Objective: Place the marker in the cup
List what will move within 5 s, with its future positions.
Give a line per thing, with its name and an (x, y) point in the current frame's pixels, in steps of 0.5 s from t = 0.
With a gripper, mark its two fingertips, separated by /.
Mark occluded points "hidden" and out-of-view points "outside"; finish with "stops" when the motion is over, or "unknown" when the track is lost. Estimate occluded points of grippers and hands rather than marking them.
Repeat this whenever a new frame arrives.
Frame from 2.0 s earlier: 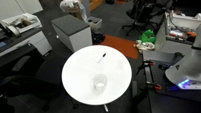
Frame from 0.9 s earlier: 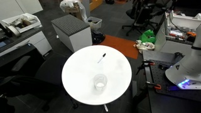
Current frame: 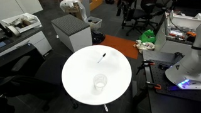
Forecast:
gripper: (117, 16)/(122, 25) (111, 19)/(120, 26) (104, 28)/(113, 33) (102, 36)/(110, 41) (102, 37)/(110, 41) (102, 37)/(110, 42) (100, 41)/(108, 47) (102, 44)/(110, 49) (101, 46)/(109, 50) (98, 49)/(106, 53) (97, 52)/(105, 56)

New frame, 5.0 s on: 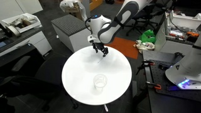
marker with black cap: (102, 58) (102, 58) (102, 58) (102, 58) (102, 58) (101, 57) (100, 57) (100, 56) (98, 53) (97, 52) (95, 53)
gripper: (97, 52)/(105, 56) (97, 53)/(104, 56) (97, 55)/(104, 58) (97, 55)/(104, 59) (98, 56)/(104, 59) (99, 56)/(102, 58) (99, 57)/(100, 57) (99, 56)/(100, 57) (98, 53)/(99, 53) (96, 51)/(97, 52) (93, 52)/(95, 53)

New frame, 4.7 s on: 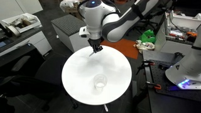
marker with black cap: (96, 52) (95, 54) (96, 57) (97, 60) (98, 63) (100, 65) hidden hidden hidden (103, 66) (102, 67)
gripper: (95, 51)/(96, 52) (93, 54)/(95, 55) (94, 56)/(95, 56) (95, 59)/(97, 60) (97, 62)/(99, 63) (99, 64)/(101, 64) (100, 67)/(102, 67) (100, 72)/(102, 72) (102, 73)/(104, 73) (104, 71)/(106, 71) (101, 69)/(102, 69)

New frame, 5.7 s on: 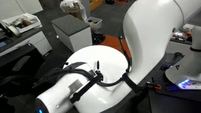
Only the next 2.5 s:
marker with black cap: (98, 71) (102, 80) stops
gripper: (97, 72)/(99, 73) (94, 73)/(101, 74) (89, 72)/(102, 74) (87, 63)/(98, 67) (83, 48)/(92, 55) (85, 35)/(91, 43)

